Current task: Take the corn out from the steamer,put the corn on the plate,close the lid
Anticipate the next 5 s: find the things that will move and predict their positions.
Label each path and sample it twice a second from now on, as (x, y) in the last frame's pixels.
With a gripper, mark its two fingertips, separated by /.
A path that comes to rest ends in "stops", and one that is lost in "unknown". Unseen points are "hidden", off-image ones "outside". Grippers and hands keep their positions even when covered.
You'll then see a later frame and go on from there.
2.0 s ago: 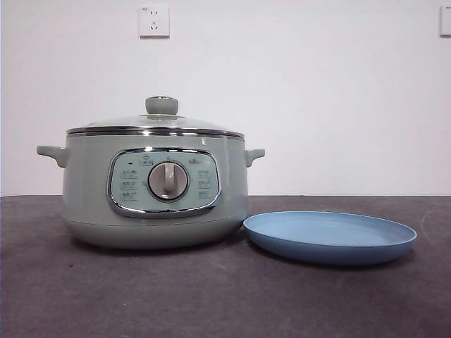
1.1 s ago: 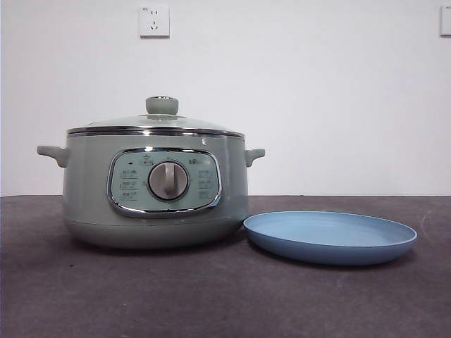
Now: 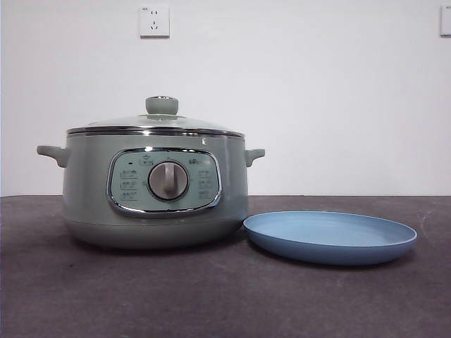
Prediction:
glass lid with knob: (156, 123) (156, 123) (156, 123) (156, 123) (156, 123) (156, 123) (156, 123) (155, 116) (138, 73) (114, 23) hidden
left gripper: outside outside (94, 49)/(137, 18) (134, 87)/(177, 75) (137, 115)/(183, 113) (148, 114)/(180, 113) (156, 114)/(179, 113) (155, 105)/(178, 103) (154, 90)/(178, 89) outside outside

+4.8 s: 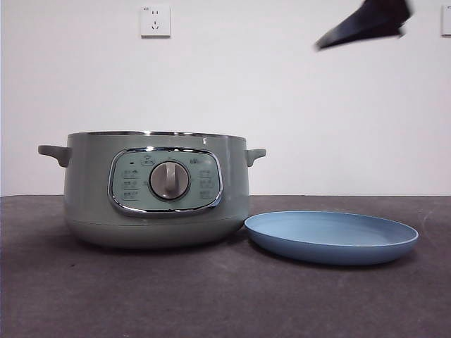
glass lid with knob: hidden hidden hidden hidden hidden hidden hidden hidden (78, 0) (101, 12) (139, 46)
yellow corn cob: hidden hidden hidden hidden hidden (273, 15) (312, 98) (340, 196) (344, 228) stops
right gripper: (271, 0)/(316, 47) (172, 40)/(230, 78) (123, 123)/(184, 130) (123, 155)/(181, 159) (125, 177)/(172, 180) (197, 90)/(237, 82) (280, 108)/(319, 96) (305, 199)/(341, 191) (310, 228)/(344, 221) (316, 170)/(361, 171) (318, 106)/(375, 116)

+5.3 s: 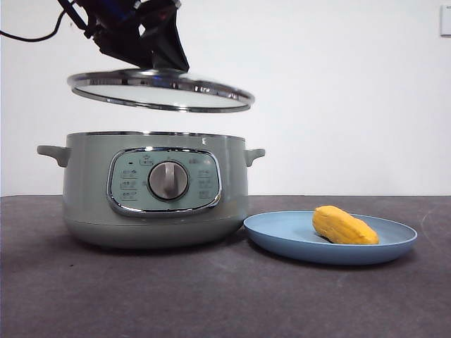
glass lid with knob: (161, 87) (137, 98) (146, 113) (152, 117) (157, 120) stops
left gripper: (162, 71)/(187, 70) (140, 83)/(164, 83) (148, 101)/(172, 102) (153, 106)/(178, 105) (158, 111)/(182, 110) (157, 112)/(181, 111) (157, 112)/(181, 111) (152, 111)/(190, 111) (145, 91)/(183, 88) (137, 66)/(172, 59) outside

